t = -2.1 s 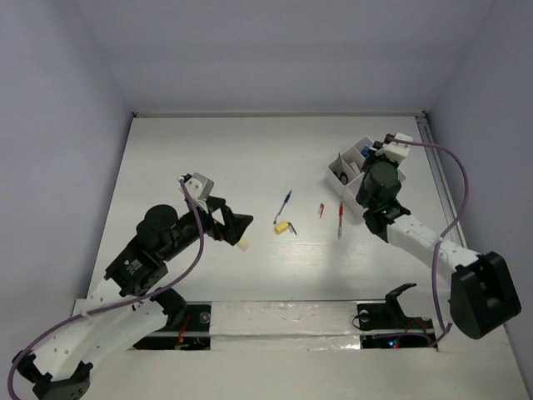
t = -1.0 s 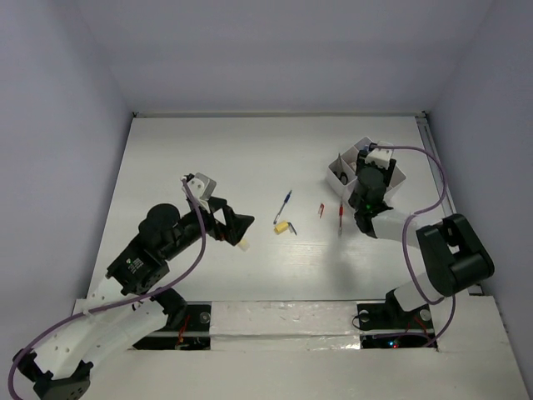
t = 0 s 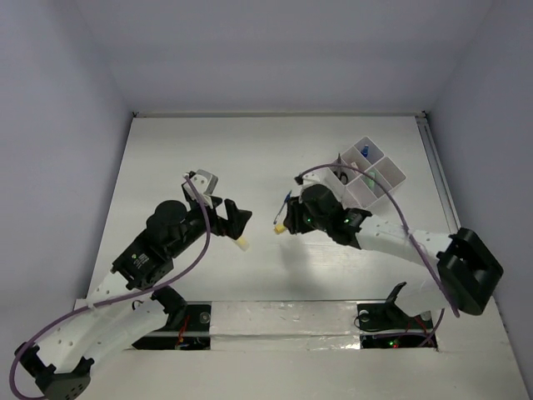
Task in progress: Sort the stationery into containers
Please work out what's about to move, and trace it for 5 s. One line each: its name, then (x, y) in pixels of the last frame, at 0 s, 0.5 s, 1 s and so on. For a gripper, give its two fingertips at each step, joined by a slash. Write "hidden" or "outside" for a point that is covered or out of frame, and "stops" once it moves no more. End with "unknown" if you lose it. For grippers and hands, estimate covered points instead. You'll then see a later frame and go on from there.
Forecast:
yellow highlighter: (237, 239) (237, 239) (237, 239) (247, 222) (241, 187) (234, 186) (233, 184) (230, 187) (226, 189) stops
robot's left gripper: (222, 199)/(250, 211) (178, 192)/(210, 193) (169, 192)/(202, 190) (189, 192)/(215, 194) (222, 197)/(241, 204) (225, 197)/(238, 201) (231, 197)/(238, 200) (230, 197)/(237, 199) (231, 198)/(234, 199) stops
robot's right gripper: (283, 222)/(293, 220) (232, 235)/(246, 225) (230, 234)/(236, 229) (239, 219)/(243, 216) (237, 169)/(243, 168) (231, 177)/(236, 176) (227, 177)/(232, 176) (222, 182)/(227, 181) (223, 183)/(229, 181) (261, 196)/(286, 187) (280, 225)/(287, 224)

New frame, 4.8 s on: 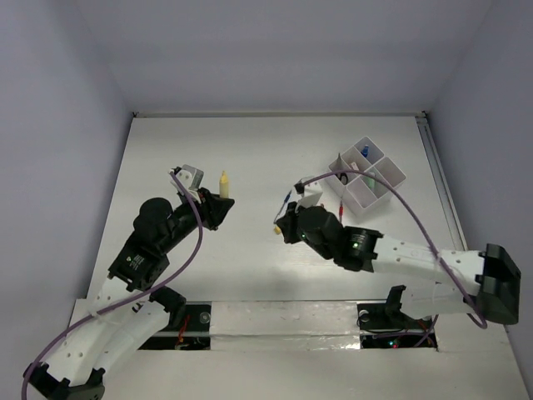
yellow highlighter cap: (281, 227) (281, 227) hidden (281, 227) (281, 227) (282, 229) (283, 231) (284, 232) (267, 198) (252, 170) (240, 164)
robot's right gripper: (278, 219)/(278, 219) (274, 229)/(292, 228) (271, 227)/(286, 227) (274, 222)/(285, 222) (275, 223)/(285, 221) (276, 224)/(284, 222) (277, 225)/(283, 223) (278, 229)/(285, 228) (266, 186)/(273, 185) (244, 158)/(250, 156) (232, 154)/(238, 152)

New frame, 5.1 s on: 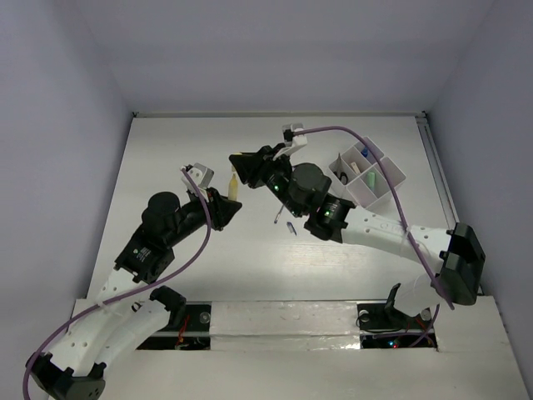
yellow highlighter: (232, 192) (232, 192) (232, 193) (232, 195) (230, 194) (229, 199) (232, 215) (231, 218) (232, 215) (232, 184) (232, 183)
yellow highlighter cap: (237, 163) (234, 166) (234, 170) (234, 173) (231, 176) (230, 183) (235, 200) (235, 203) (237, 200) (232, 168) (232, 167)
robot's left gripper: (237, 200)/(240, 202) (237, 200)/(239, 202) (236, 202)/(238, 203) (236, 204)/(238, 206) (235, 203)/(238, 204) (233, 206)/(235, 207) (235, 226)/(238, 227) (234, 227)/(236, 228) (234, 231)/(237, 232) (238, 195)/(241, 196) (238, 192)/(241, 194)
robot's right gripper: (231, 154)/(238, 153) (228, 158)/(235, 156) (227, 164)/(233, 163) (226, 167)/(232, 166) (223, 172)/(229, 170) (221, 179)/(226, 177) (227, 201)/(232, 200) (227, 203)/(232, 202) (233, 211)/(238, 211) (238, 230)/(238, 230) (248, 227)/(262, 216)

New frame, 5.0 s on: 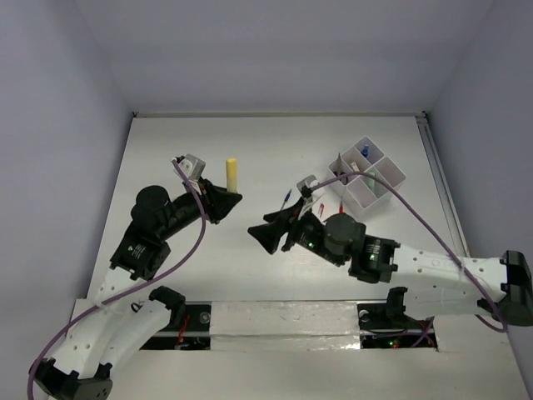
yellow highlighter: (232, 183) (249, 212) (250, 214) hidden hidden hidden hidden hidden hidden (376, 188) (376, 188)
yellow highlighter cap: (232, 167) (252, 196) (252, 201) hidden hidden hidden hidden hidden hidden (376, 178) (376, 178)
robot's left gripper: (238, 192)/(241, 194) (256, 221)/(257, 224) (258, 225)/(258, 229) (243, 206)/(258, 226) (224, 199)/(247, 214) stops
robot's right gripper: (248, 227)/(262, 216) (249, 206)/(265, 181) (240, 212)/(241, 208) (282, 159)/(287, 157) (382, 158)/(387, 160) (380, 165)/(385, 166) (380, 171)/(385, 172) (369, 171)/(389, 174) (341, 165)/(347, 166) (285, 199)/(301, 198) (281, 198)/(286, 198)

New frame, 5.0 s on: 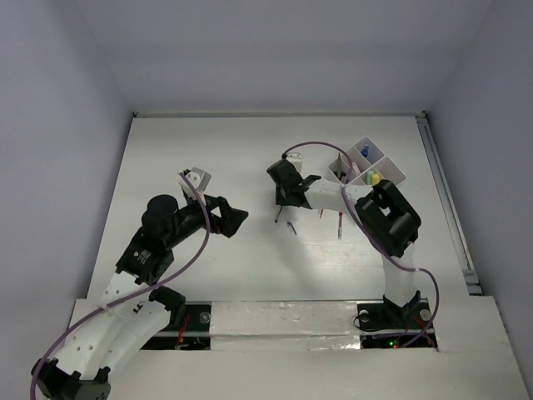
blue pen: (283, 207) (278, 203) (260, 203) (241, 203) (240, 199) stops
robot's left gripper: (222, 200)/(247, 212) (224, 201)/(246, 212) (233, 206)/(248, 214) (239, 207)/(244, 210) (241, 207)/(246, 210) (243, 208)/(246, 210) stops
robot's right gripper: (281, 198)/(286, 198) (279, 195)/(279, 195) (241, 181)/(241, 181) (231, 186)/(231, 186) (241, 184)/(241, 184) (240, 183)/(240, 183) (239, 184)/(239, 184) (273, 193)/(276, 191) (295, 227)/(305, 223) (290, 228)/(300, 224) (290, 223)/(292, 222)

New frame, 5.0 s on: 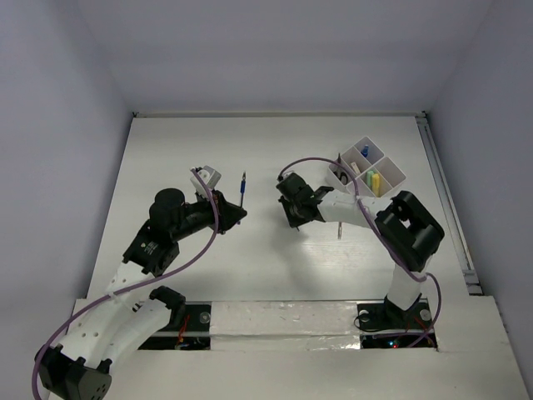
blue pen: (242, 198) (242, 198) (244, 198) (244, 198) (243, 198) (242, 197) (241, 201) (241, 211) (241, 225) (241, 226) (243, 195)
blue pen cap: (296, 224) (275, 179) (254, 158) (247, 161) (247, 162) (245, 170) (245, 176) (244, 187) (246, 201) (246, 202) (245, 171)
robot's left gripper: (244, 210)/(246, 211) (245, 210)/(246, 211) (246, 210)/(247, 211) (246, 210)/(247, 211) (245, 210)/(247, 210) (244, 208)/(245, 209) (243, 210)/(244, 211) (242, 222)/(243, 222) (241, 235)/(242, 236) (243, 241)/(244, 242) (248, 206)/(249, 207)
robot's right gripper: (290, 223)/(292, 222) (273, 176)/(275, 176) (253, 153)/(255, 152) (247, 155)/(248, 155) (245, 156)/(246, 156) (243, 166)/(244, 166) (240, 173)/(241, 173) (243, 189)/(244, 189) (241, 204)/(242, 204) (247, 211)/(249, 211) (261, 226)/(275, 215)

